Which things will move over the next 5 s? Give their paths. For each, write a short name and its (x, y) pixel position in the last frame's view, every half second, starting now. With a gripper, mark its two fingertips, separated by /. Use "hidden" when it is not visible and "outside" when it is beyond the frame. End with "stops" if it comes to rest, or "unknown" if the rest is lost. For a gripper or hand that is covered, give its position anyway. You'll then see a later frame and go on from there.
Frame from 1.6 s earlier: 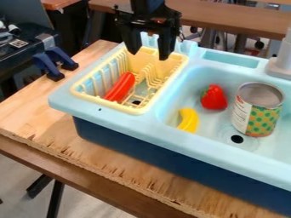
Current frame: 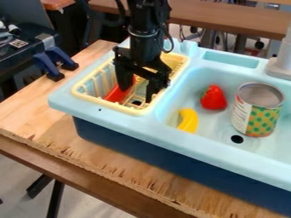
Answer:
red toy sausage: (118, 89) (118, 89) (117, 90) (122, 79) (130, 61) (139, 42) (167, 45) (224, 78) (281, 112) (289, 138) (286, 148)
black robot gripper: (124, 91)/(149, 102) (115, 92)/(140, 105) (102, 95)/(129, 107) (105, 85)/(133, 94) (117, 65)/(144, 71) (129, 44)/(155, 49) (158, 46)/(183, 50) (212, 81)/(237, 86) (267, 116)/(289, 122) (280, 136)/(289, 143) (271, 153)/(289, 161)

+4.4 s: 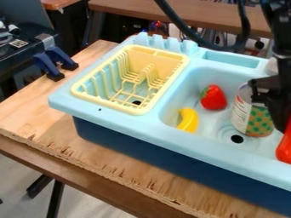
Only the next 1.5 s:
red toy sausage: (289, 135) (286, 147) (285, 149) (285, 149)
black robot gripper: (282, 132)/(289, 139) (273, 151)/(289, 159) (270, 154)/(289, 163) (275, 147)/(289, 157)

